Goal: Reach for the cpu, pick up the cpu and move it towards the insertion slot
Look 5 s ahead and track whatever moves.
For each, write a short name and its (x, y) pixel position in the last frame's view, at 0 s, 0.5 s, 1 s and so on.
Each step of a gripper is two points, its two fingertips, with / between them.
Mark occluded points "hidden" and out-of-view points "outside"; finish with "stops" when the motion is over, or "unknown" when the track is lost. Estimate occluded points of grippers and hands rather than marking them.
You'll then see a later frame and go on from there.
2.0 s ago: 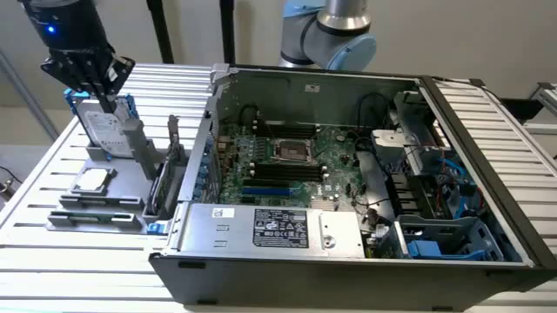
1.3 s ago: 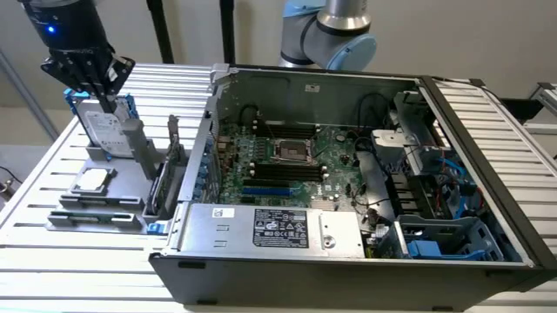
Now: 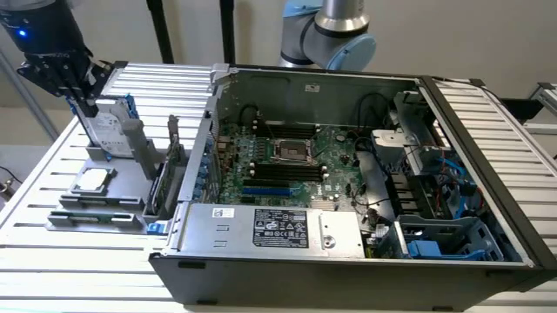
gripper: (93, 115)/(93, 115) (79, 118)/(79, 118) (66, 120)/(66, 120) (66, 121)/(64, 121) (72, 121)/(58, 121) (77, 122)/(51, 121) (82, 122)/(44, 120) (84, 124)/(43, 122) (87, 129)/(46, 126) (89, 135)/(48, 132) (91, 140)/(51, 137)

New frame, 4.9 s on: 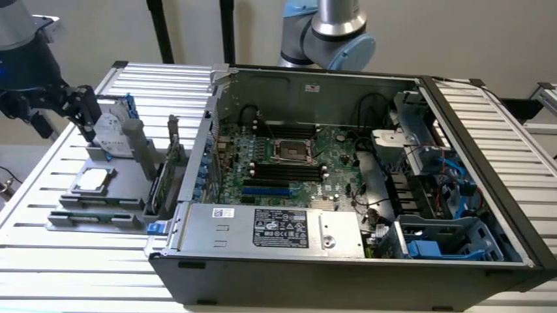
gripper: (90, 139)/(50, 136) (92, 144)/(53, 141) (94, 148)/(55, 145) (96, 151)/(58, 149) (98, 155)/(60, 152) (99, 158)/(62, 156) (100, 162)/(63, 159) (102, 165)/(65, 162) (104, 168)/(68, 166) (106, 171)/(70, 169) (107, 174)/(72, 172)

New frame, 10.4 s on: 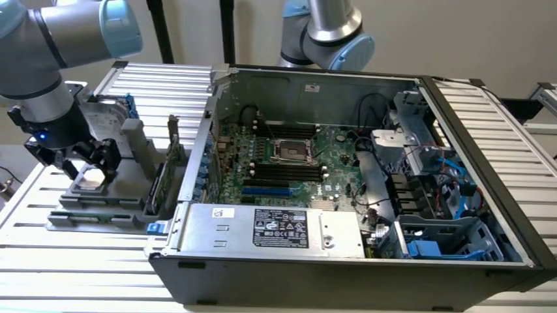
square silver CPU chip: (92, 180) (92, 180) (92, 180) (92, 180) (92, 180) (92, 179) (91, 177) (88, 172) (83, 164) (81, 155) (80, 146)
gripper: (111, 179)/(77, 178) (109, 180)/(79, 179) (109, 180)/(80, 179) (107, 180)/(82, 179) (106, 181)/(83, 180) (106, 180)/(83, 179) (105, 178)/(81, 177) (102, 173)/(78, 172) (97, 165)/(72, 164) (93, 157)/(68, 156) (90, 148)/(63, 147)

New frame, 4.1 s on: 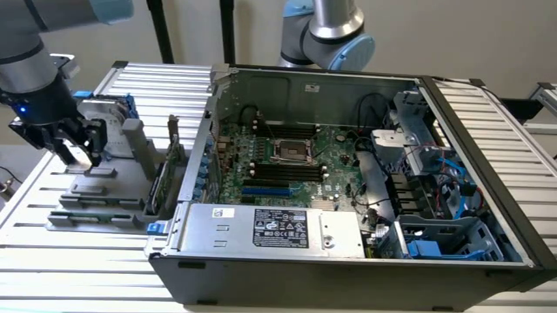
square silver CPU chip: (82, 163) (81, 153) (80, 144) (79, 135) (80, 126) (90, 116) (100, 107) (110, 97) (123, 94) (139, 92) (151, 90)
gripper: (97, 163)/(71, 162) (93, 155)/(67, 154) (89, 146)/(63, 145) (90, 137)/(62, 136) (98, 127)/(69, 126) (107, 117)/(78, 115) (117, 106)/(87, 104) (130, 100)/(99, 98) (144, 97)/(113, 95) (158, 94)/(127, 92) (173, 91)/(142, 89)

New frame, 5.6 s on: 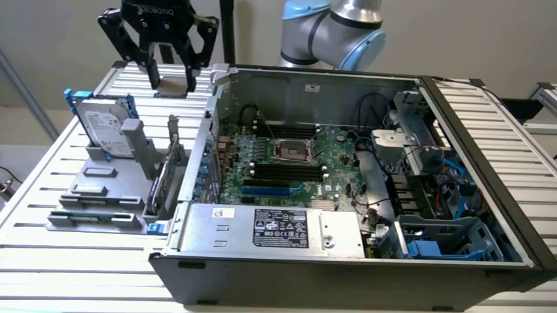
square silver CPU chip: (172, 87) (189, 87) (205, 88) (221, 88) (237, 89) (253, 89) (270, 89) (281, 89) (288, 88) (293, 87) (298, 86)
gripper: (192, 89)/(160, 87) (207, 90)/(176, 88) (223, 90)/(192, 88) (238, 91)/(208, 89) (254, 91)/(223, 89) (269, 92)/(239, 90) (286, 93)/(257, 91) (296, 92)/(268, 91) (303, 90)/(277, 88) (309, 87)/(283, 85) (313, 86)/(288, 84)

